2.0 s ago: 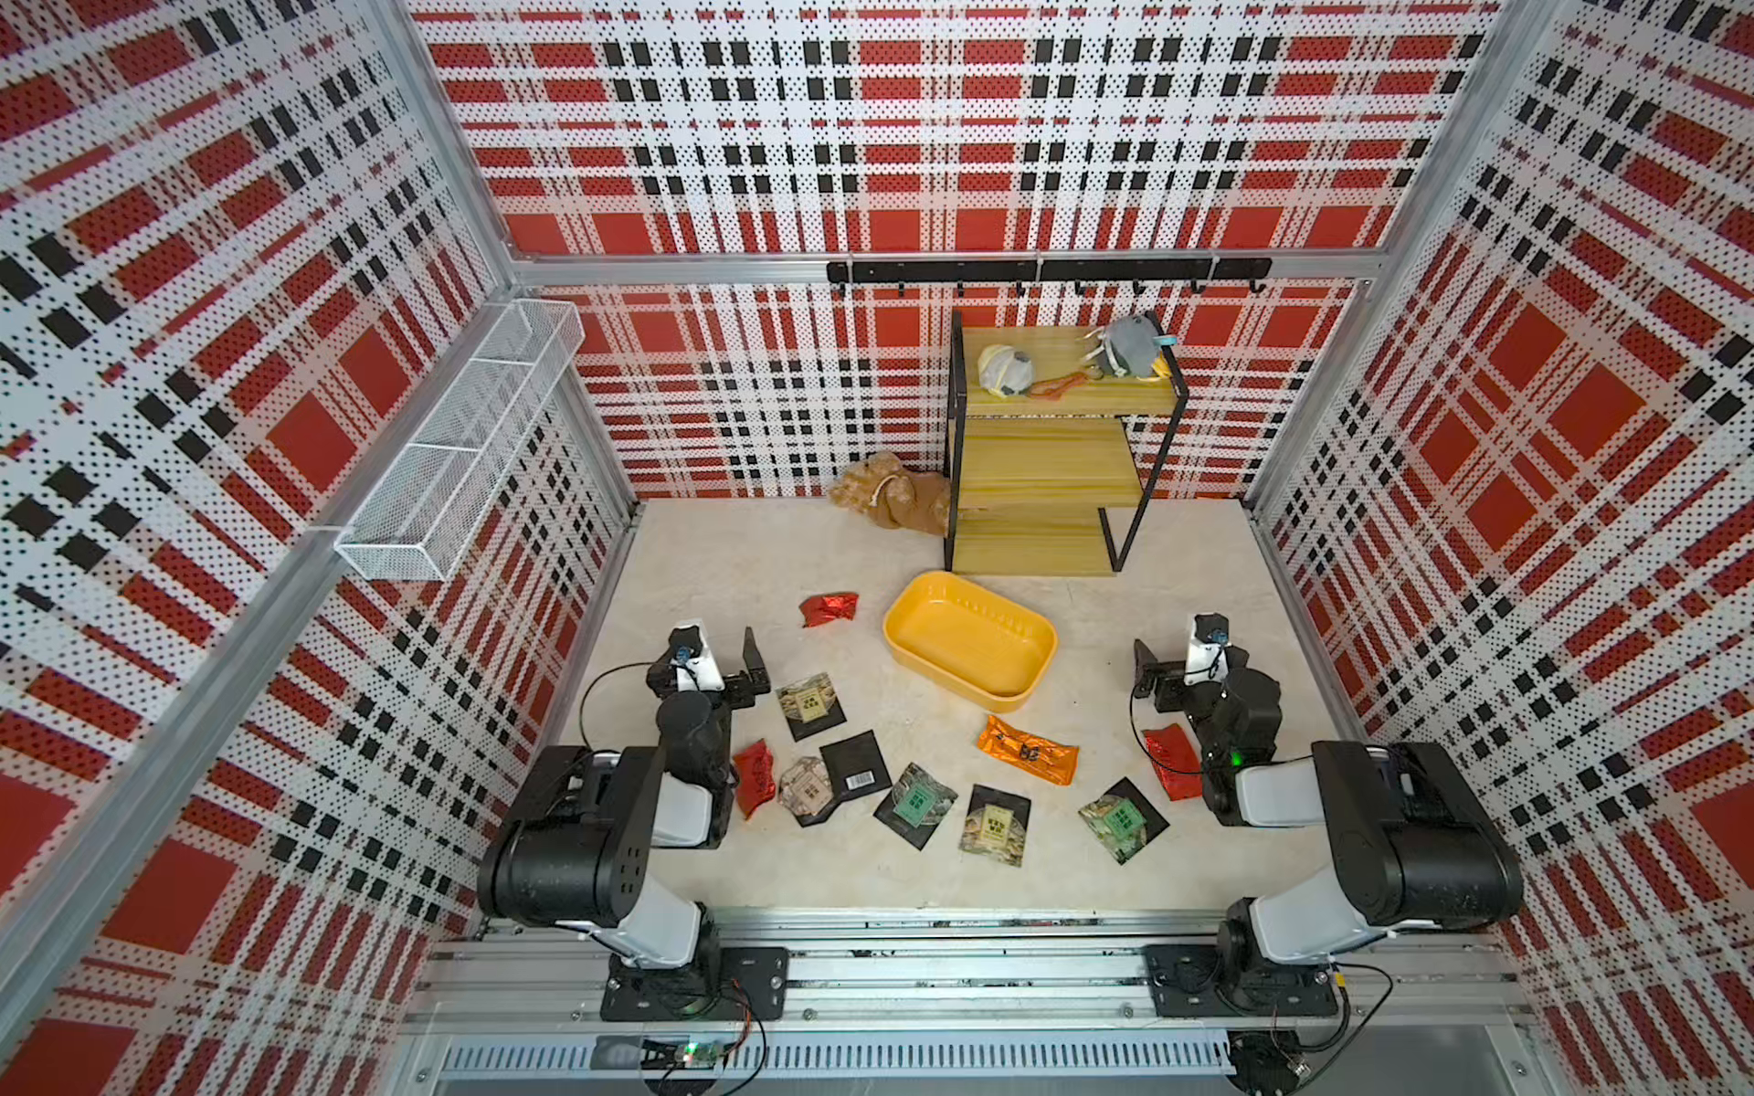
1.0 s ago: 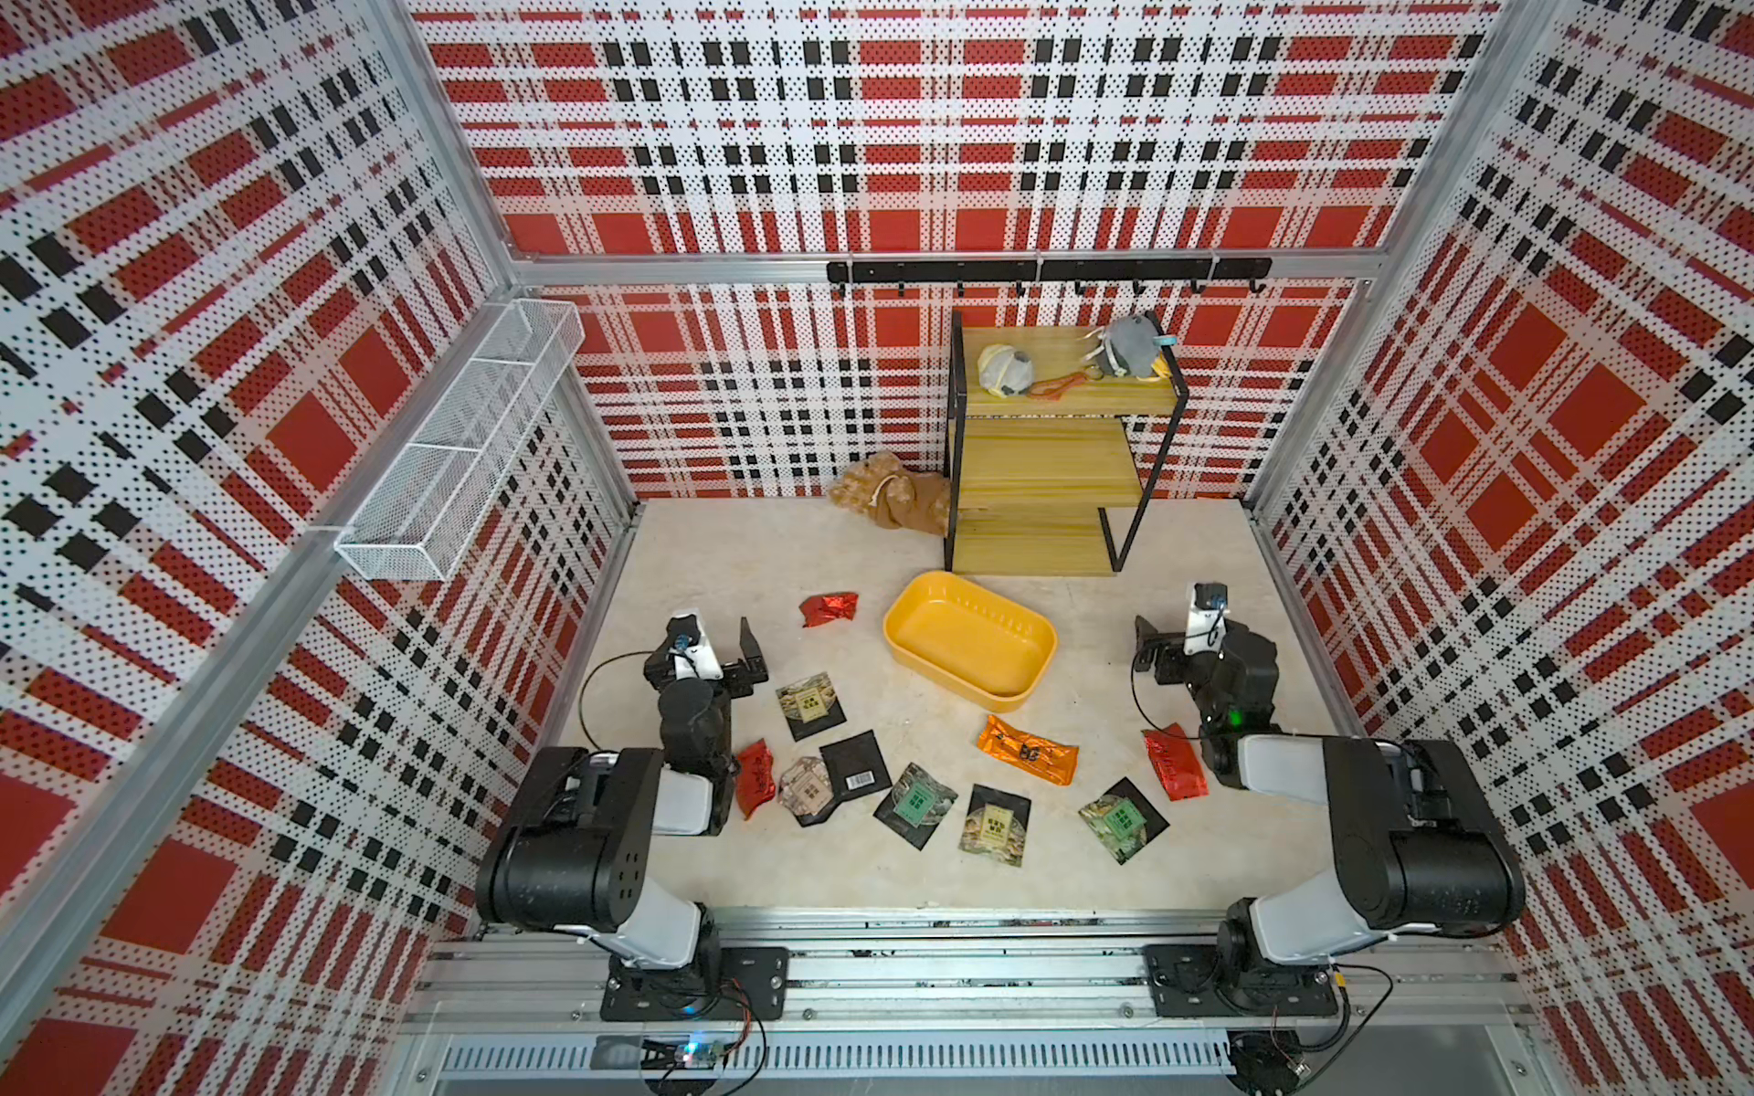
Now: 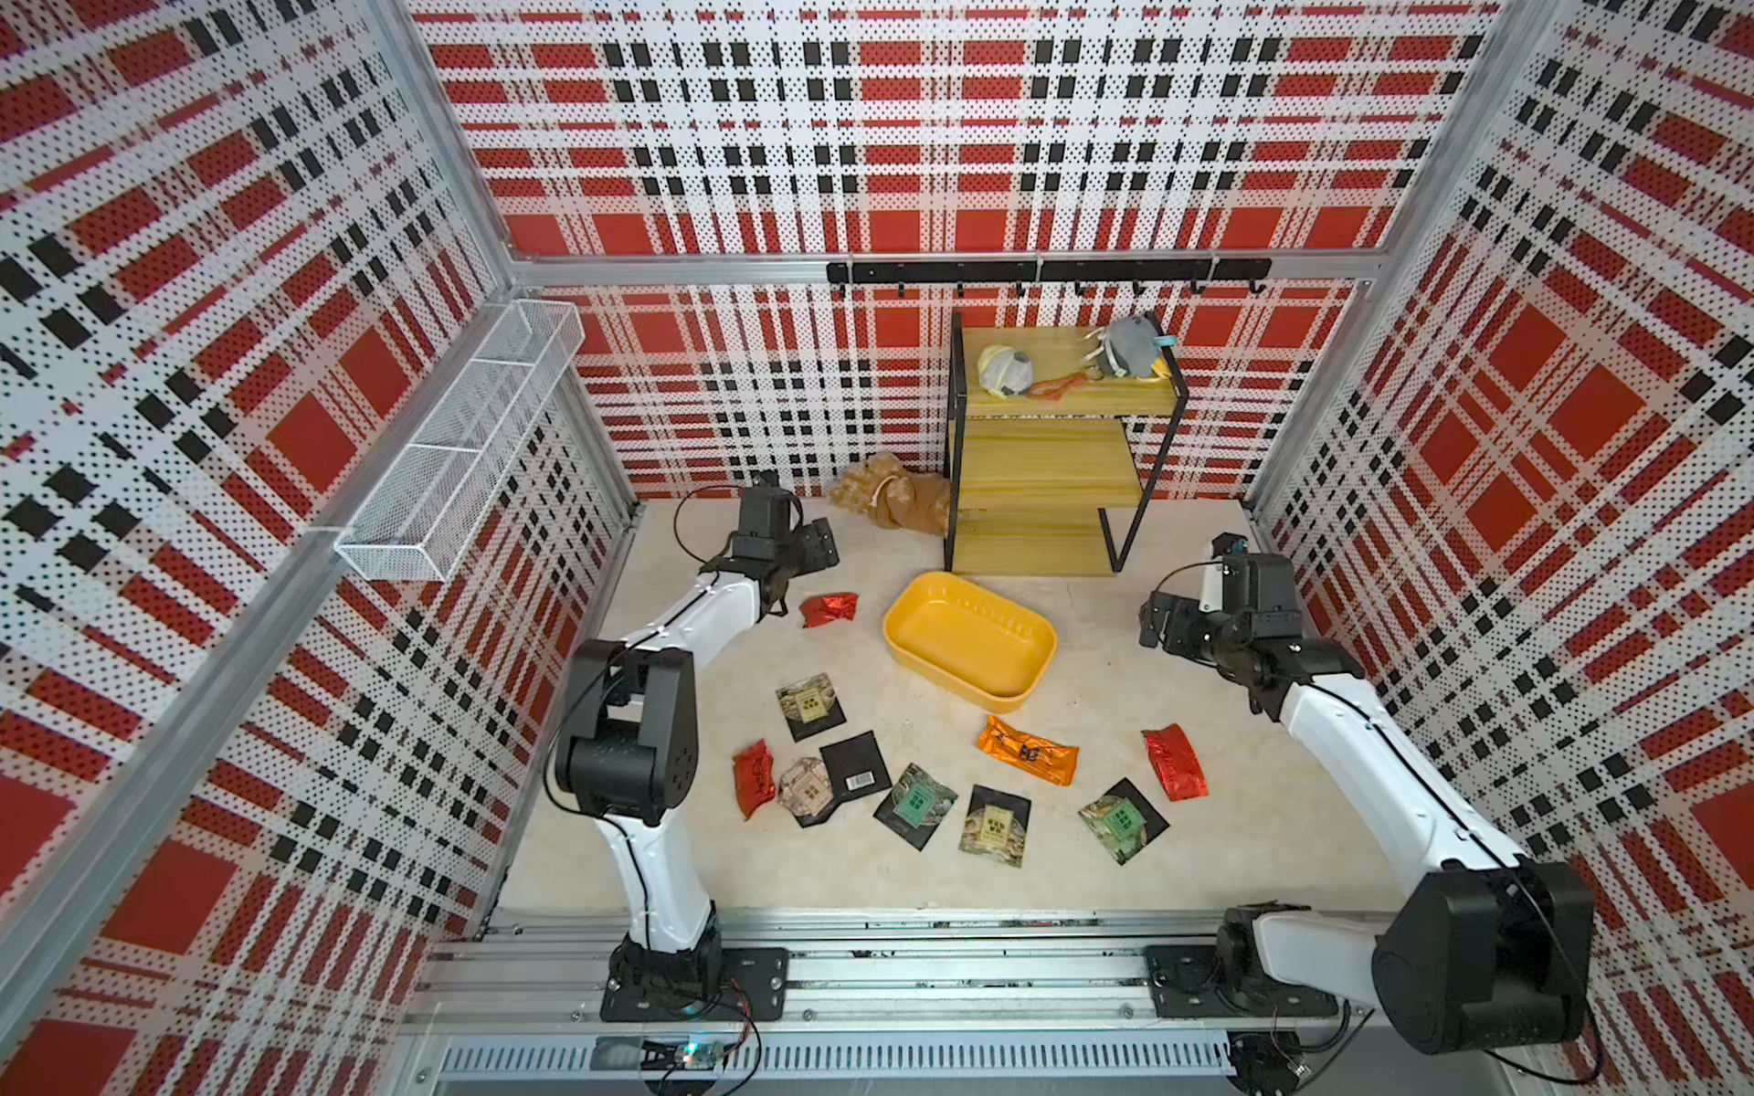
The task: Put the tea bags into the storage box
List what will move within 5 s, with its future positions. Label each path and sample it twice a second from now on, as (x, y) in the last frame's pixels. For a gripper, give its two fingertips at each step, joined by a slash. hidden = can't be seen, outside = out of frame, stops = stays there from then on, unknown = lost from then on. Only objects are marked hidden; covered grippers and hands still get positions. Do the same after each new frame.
small red tea bag: (828, 608) (828, 608) (828, 608) (828, 608) (831, 606) (836, 603) (838, 581) (910, 569) (951, 598) (964, 639) (960, 650)
robot's left gripper: (783, 547)/(830, 534) (810, 592)/(851, 577) (795, 609)/(849, 595) (804, 620)/(847, 613) (819, 616)/(840, 613) (830, 609)/(839, 607) (833, 590)/(840, 589) (900, 566)/(908, 565) (950, 599)/(958, 599) (956, 640)/(973, 640) (952, 629)/(992, 629)
robot's right gripper: (1143, 611)/(1213, 624) (1150, 631)/(1222, 645) (1150, 632)/(1222, 645) (1144, 657)/(1215, 670) (1138, 679)/(1208, 694) (1138, 695)/(1208, 710) (1138, 695)/(1208, 710) (1141, 696)/(1211, 712) (1143, 717)/(1214, 735) (1139, 742)/(1209, 763) (1135, 757)/(1204, 774)

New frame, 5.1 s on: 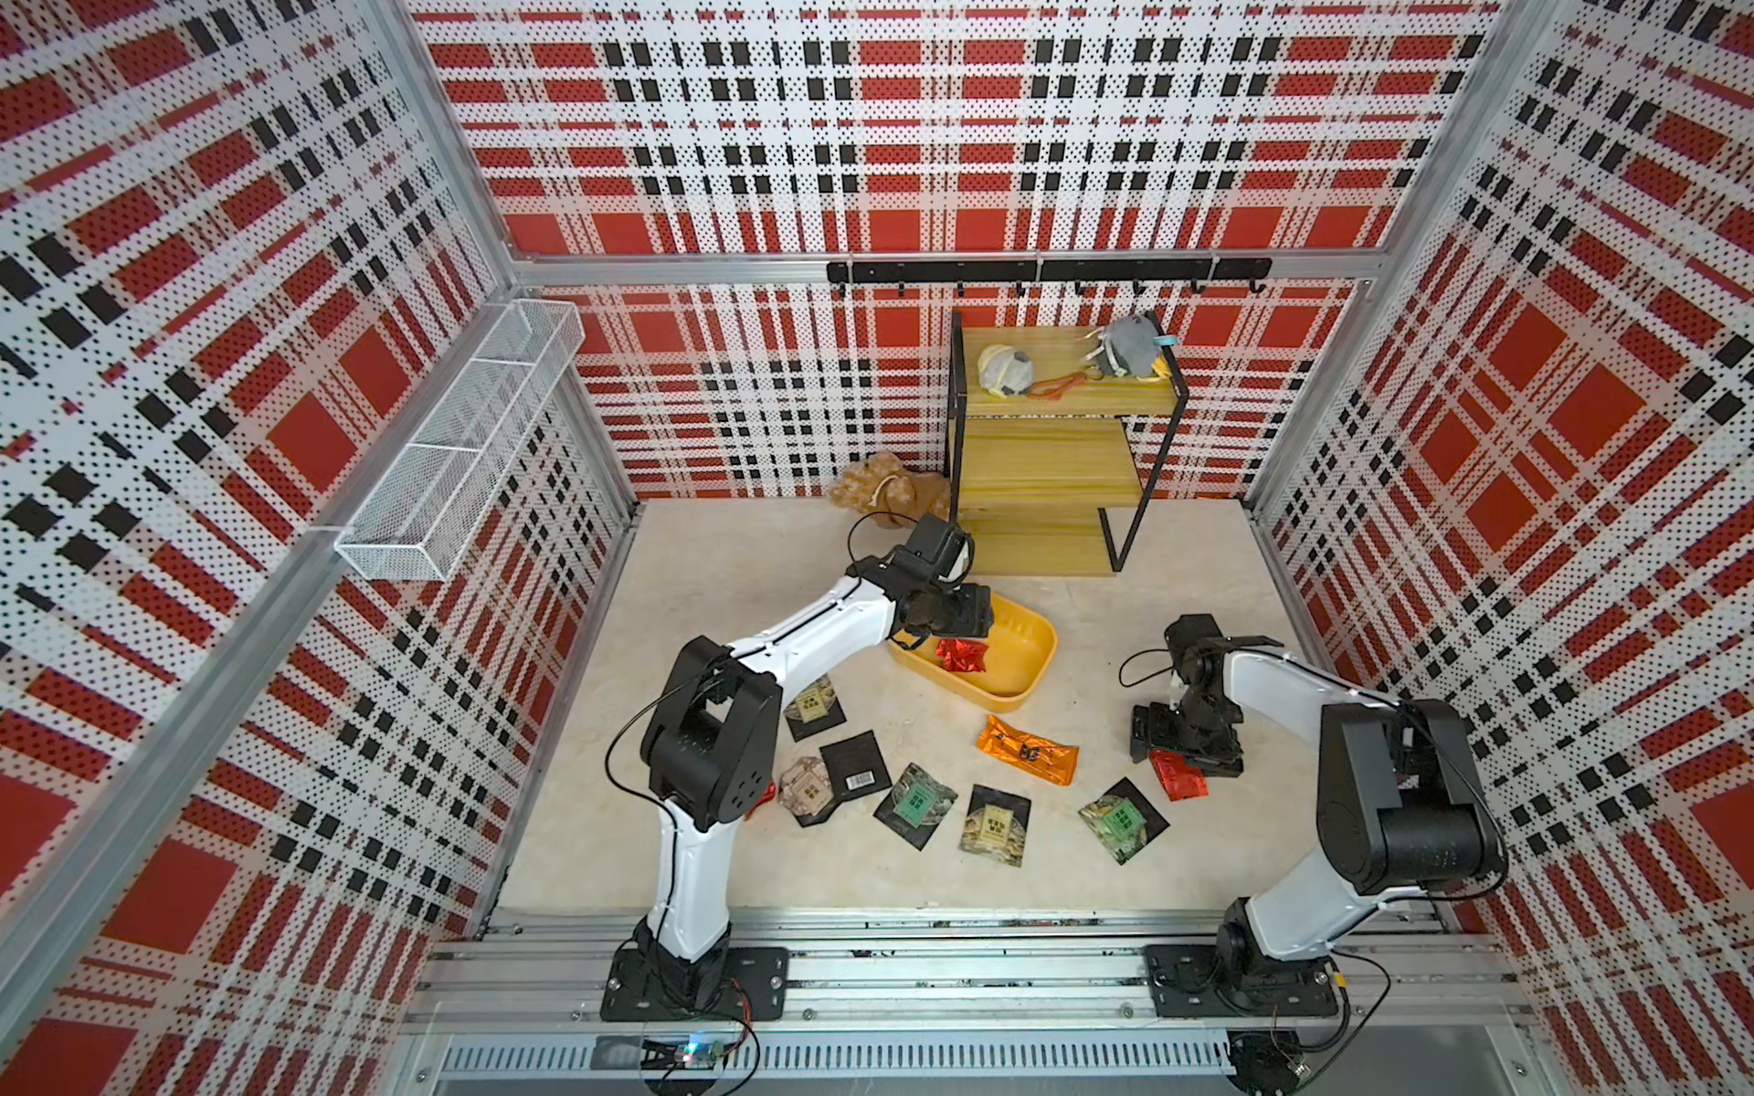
red tea bag: (1173, 762) (1169, 757) (1152, 720) (1078, 646) (1005, 643) (1002, 658) stops
robot's left gripper: (953, 619)/(995, 620) (876, 600)/(920, 592) (818, 678)/(866, 664) (785, 696)/(834, 675) (752, 727)/(796, 697) (740, 738)/(781, 709) (724, 763)/(785, 727) (731, 800)/(786, 771) (752, 798)/(786, 781) (770, 750)/(786, 742) (835, 625)/(851, 617)
robot's right gripper: (1134, 759)/(1200, 774) (1141, 759)/(1190, 770) (1141, 722)/(1182, 730) (1049, 633)/(1089, 634) (976, 632)/(1016, 630) (966, 641)/(1024, 637) (967, 627)/(1029, 620) (978, 623)/(1041, 615) (1009, 661)/(1075, 652) (1018, 675)/(1085, 667) (1021, 695)/(1088, 690)

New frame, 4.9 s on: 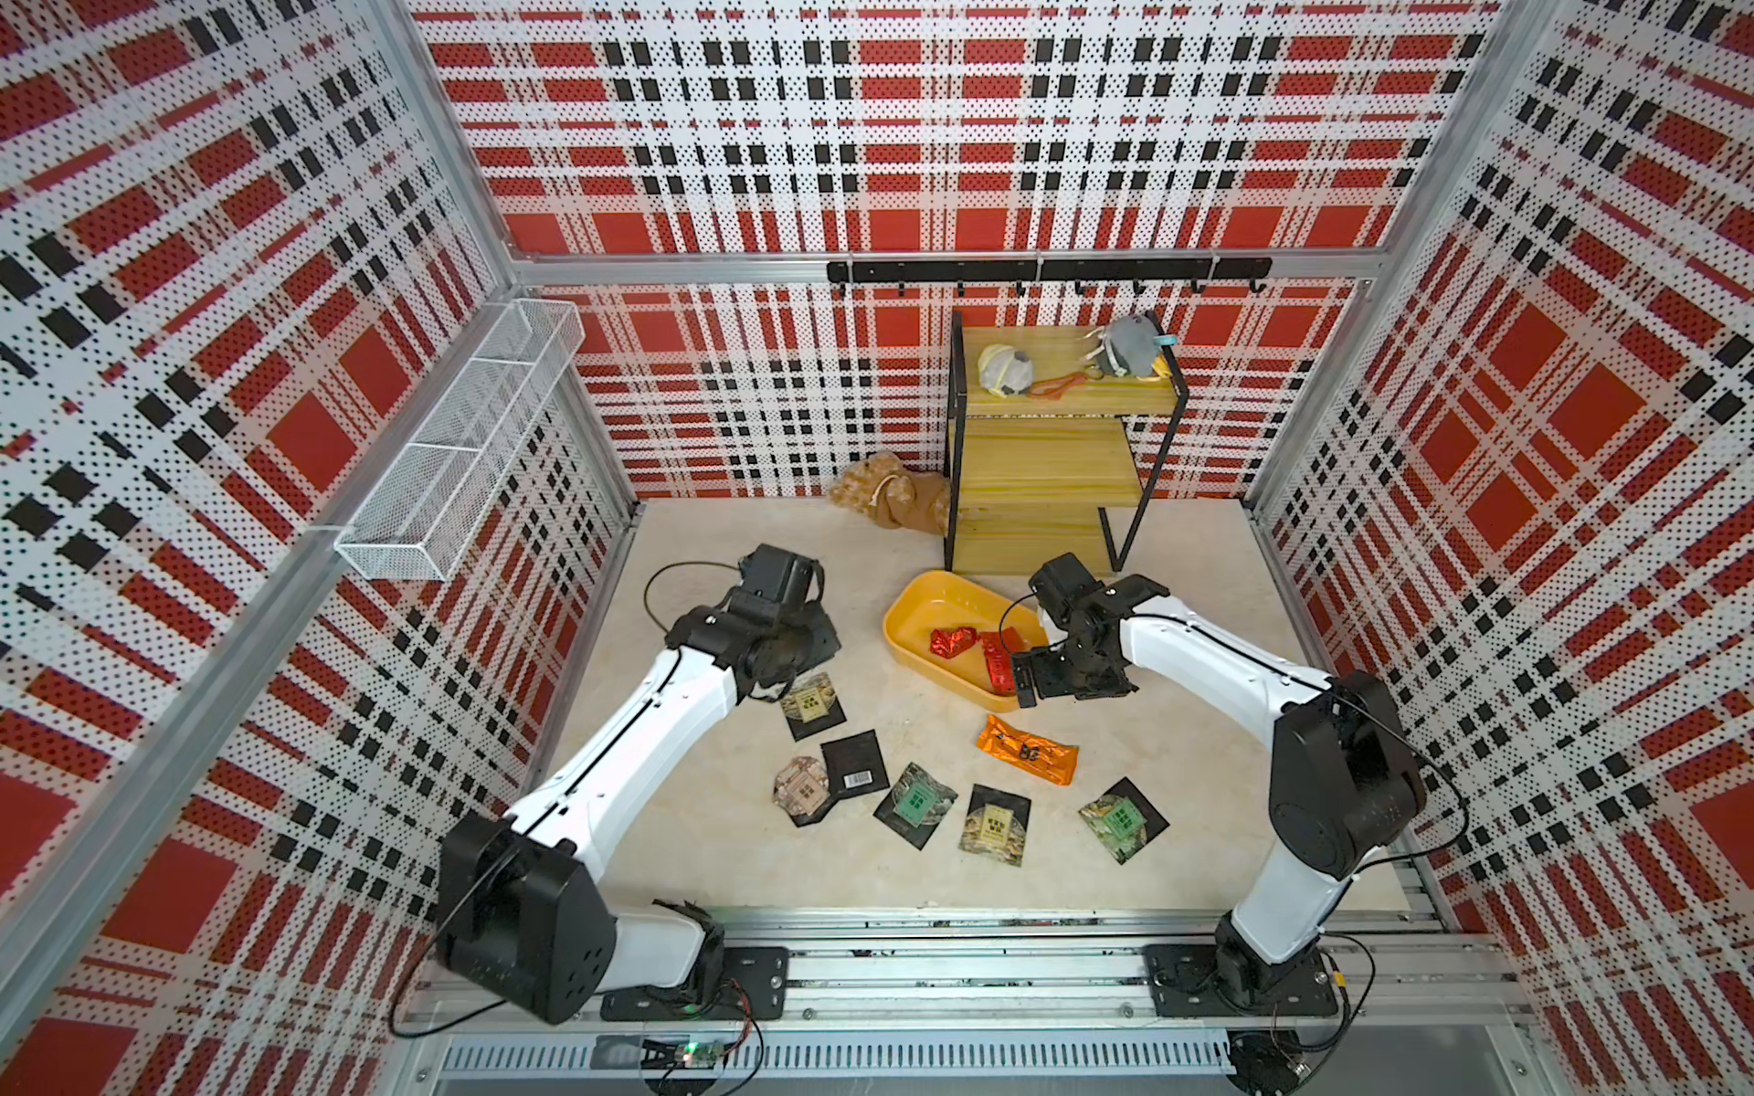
long orange tea bag: (1028, 748) (1028, 748) (1028, 748) (1023, 750) (1029, 749) (1033, 751) (1022, 704) (1003, 641) stops
robot's left gripper: (809, 650)/(825, 641) (946, 601)/(961, 597) (960, 609)/(982, 604) (957, 607)/(993, 599) (880, 583)/(923, 568) (793, 681)/(837, 661) (781, 693)/(825, 672) (779, 698)/(822, 679) (778, 722)/(820, 703) (785, 745)/(829, 723) (772, 781)/(815, 753)
robot's right gripper: (1022, 697)/(1088, 690) (1031, 718)/(1097, 711) (1019, 749)/(1082, 736) (1007, 767)/(1065, 747) (1021, 765)/(1055, 753) (1024, 769)/(1049, 759) (1009, 721)/(1035, 711) (978, 653)/(1004, 643) (980, 646)/(1028, 629) (987, 625)/(1048, 605) (994, 630)/(1057, 610)

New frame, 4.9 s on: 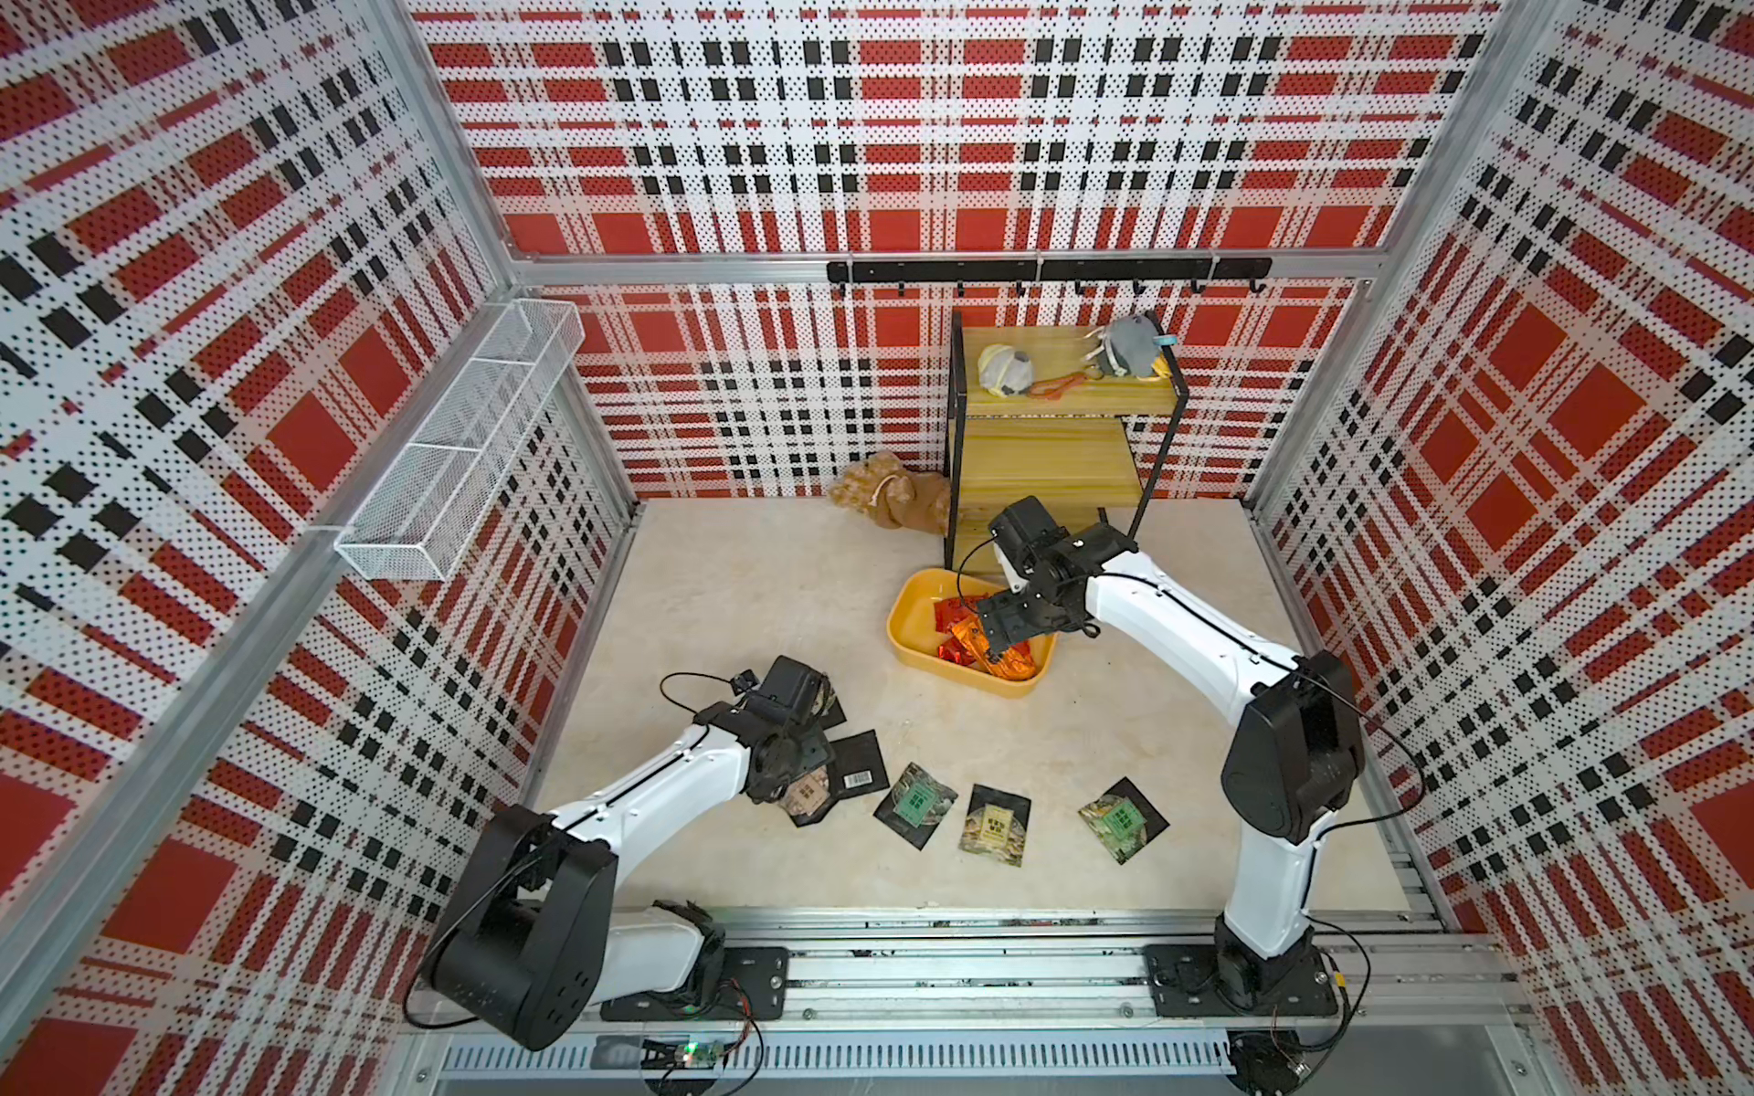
pink patterned tea bag with black back: (803, 789) (803, 789) (803, 789) (803, 789) (808, 784) (811, 782) (814, 780) (817, 778) (854, 717) (891, 655) (925, 607)
black tea bag with white label: (855, 764) (855, 764) (855, 764) (855, 764) (861, 762) (863, 761) (866, 760) (869, 759) (876, 746) (882, 734) (888, 723)
robot's left gripper: (773, 775)/(816, 749) (769, 810)/(806, 775) (770, 817)/(800, 780) (779, 810)/(802, 777) (788, 807)/(804, 781) (795, 797)/(806, 783) (799, 794)/(800, 792) (794, 795)/(795, 794) (796, 738)/(797, 737) (847, 670)/(848, 669) (912, 611)/(913, 610)
robot's right gripper: (993, 633)/(1056, 612) (994, 629)/(1057, 608) (994, 629)/(1057, 608) (994, 630)/(1057, 608) (995, 631)/(1058, 610) (997, 633)/(1059, 611) (998, 640)/(1058, 619) (898, 702)/(953, 677) (908, 689)/(967, 669) (992, 668)/(1058, 662) (1061, 713)/(1133, 721)

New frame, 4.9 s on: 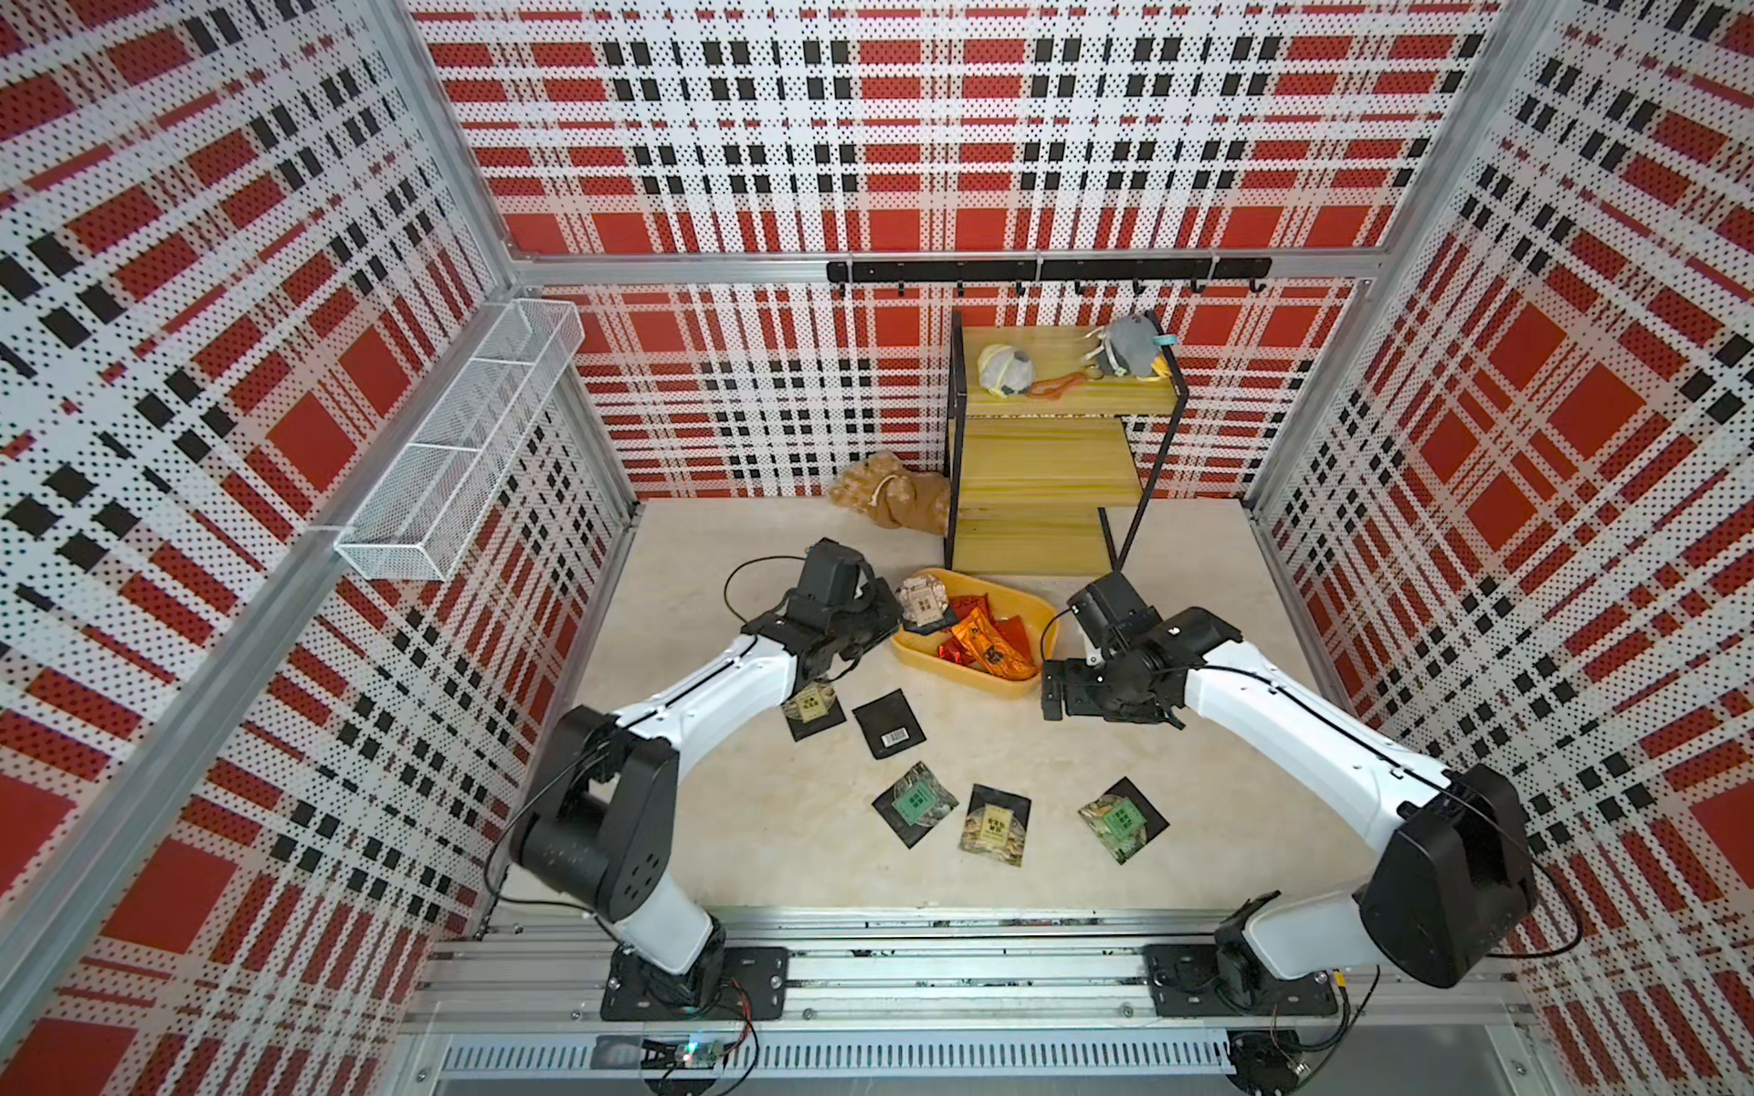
green patterned tea bag: (1124, 819) (1124, 819) (1120, 818) (1101, 813) (1085, 808) stops
robot's left gripper: (901, 611)/(902, 610) (924, 621)/(926, 620) (922, 618)/(939, 608) (940, 587)/(960, 577) (932, 682)/(953, 673) (936, 685)/(957, 675) (1014, 782)/(1032, 780) (1067, 779)/(1070, 778) (1065, 791)/(1067, 791) stops
robot's right gripper: (1046, 702)/(1116, 706) (1095, 776)/(1168, 799) (1111, 804)/(1182, 836) (1094, 796)/(1155, 834) (1068, 768)/(1123, 804) (1085, 814)/(1142, 840) (1081, 816)/(1138, 851) (1080, 809)/(1133, 852) (1070, 800)/(1119, 843) (1076, 790)/(1118, 831) (1085, 806)/(1110, 831)

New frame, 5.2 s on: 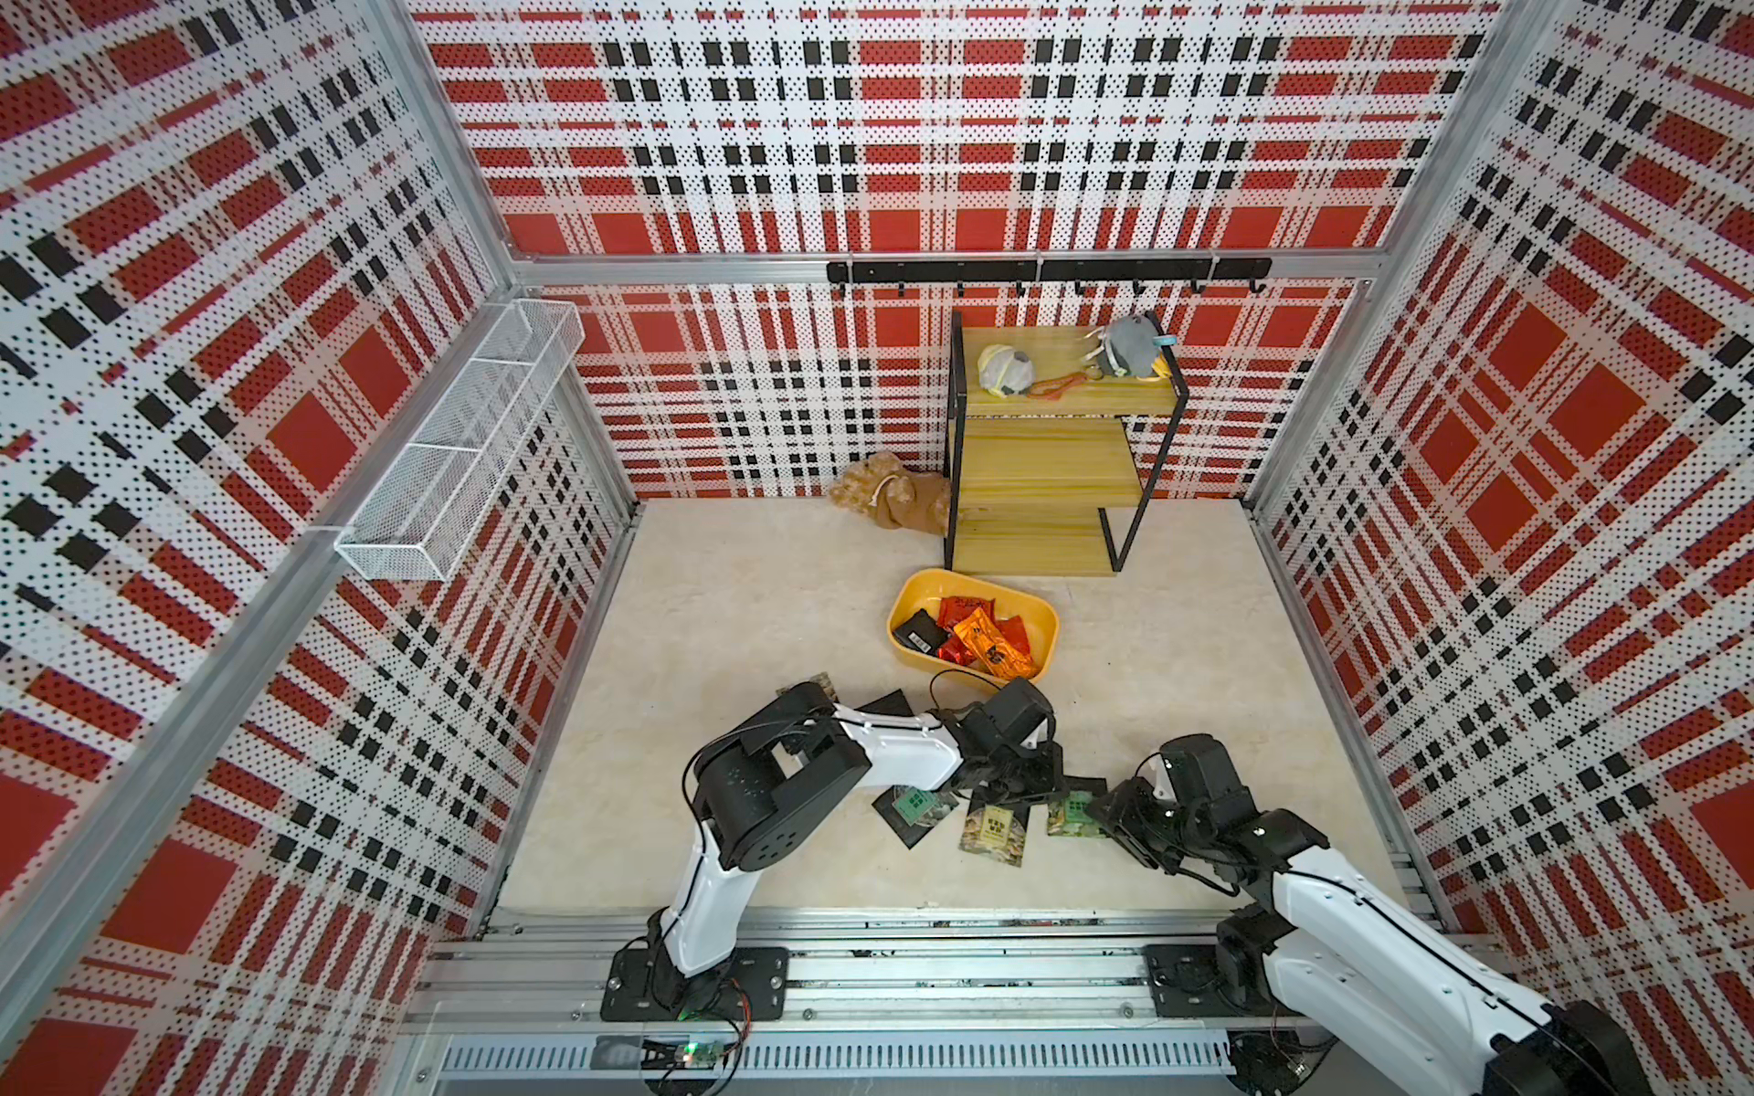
green patterned tea bag: (1077, 806) (1076, 798) (1077, 773) (1029, 652) (1012, 650) (1006, 649) hidden hidden hidden hidden hidden
robot's left gripper: (1066, 795)/(1069, 795) (1063, 795)/(1075, 793) (1046, 719)/(1064, 713) (911, 683)/(934, 672) (857, 721)/(881, 708) (842, 754)/(865, 738) (843, 746)/(863, 729) (848, 751)/(867, 735) (865, 750)/(883, 737) (872, 749)/(886, 738) (880, 749)/(883, 747)
robot's right gripper: (1088, 810)/(1107, 828) (1096, 820)/(1099, 822) (1094, 775)/(1096, 777) (1046, 648)/(1048, 650) (998, 619)/(1035, 639) (942, 635)/(992, 652) (896, 706)/(898, 707) (899, 710)/(901, 711) (903, 723)/(906, 724) stops

